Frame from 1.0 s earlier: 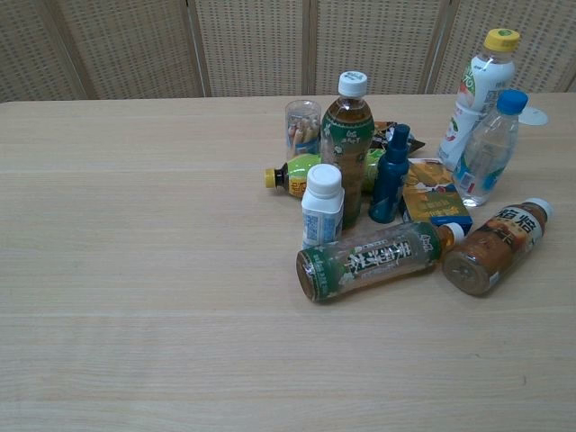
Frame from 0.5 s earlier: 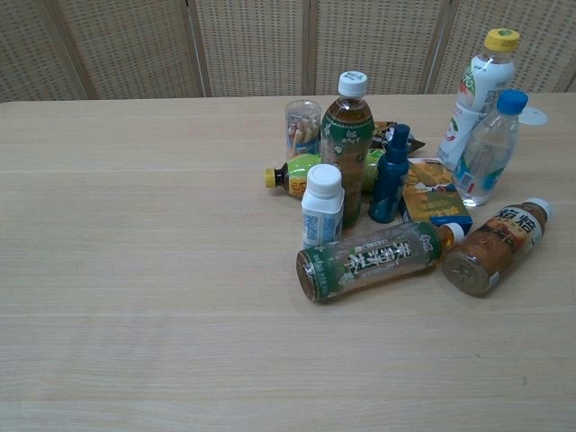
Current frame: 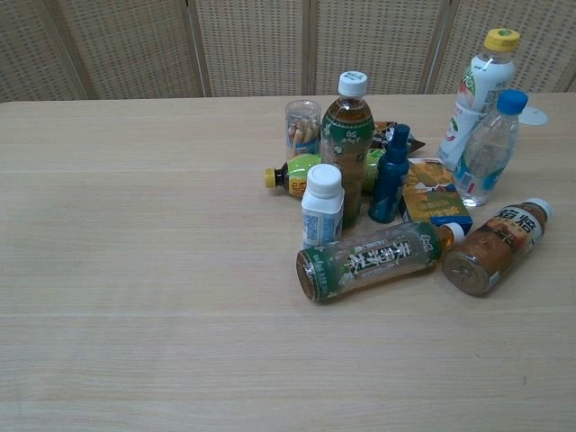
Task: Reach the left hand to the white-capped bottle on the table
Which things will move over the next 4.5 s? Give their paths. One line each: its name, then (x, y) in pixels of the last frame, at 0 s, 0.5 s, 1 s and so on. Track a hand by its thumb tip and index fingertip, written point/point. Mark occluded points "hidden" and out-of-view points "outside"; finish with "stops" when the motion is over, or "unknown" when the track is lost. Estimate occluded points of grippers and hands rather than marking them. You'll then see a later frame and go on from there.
small white pill bottle: (322, 210) (322, 210) (322, 210) (322, 210) (322, 210) (322, 210) (326, 213) (322, 213) (330, 231) (315, 209)
green-label tea bottle with large lettering: (376, 260) (376, 260) (376, 260) (376, 260) (376, 260) (376, 260) (378, 263) (376, 262) (381, 275) (398, 294)
brown-label tea bottle: (496, 247) (496, 247) (496, 247) (496, 247) (496, 247) (496, 247) (497, 247) (496, 247) (499, 247) (519, 263)
five-fingered robot hand: outside (41, 159)/(97, 78) (188, 183)/(222, 115) (262, 207)/(282, 147) (298, 230)/(314, 171) (298, 240)/(314, 180) (285, 260)/(307, 198) (291, 220)/(307, 167) (332, 232)/(328, 185) (319, 203)/(316, 168)

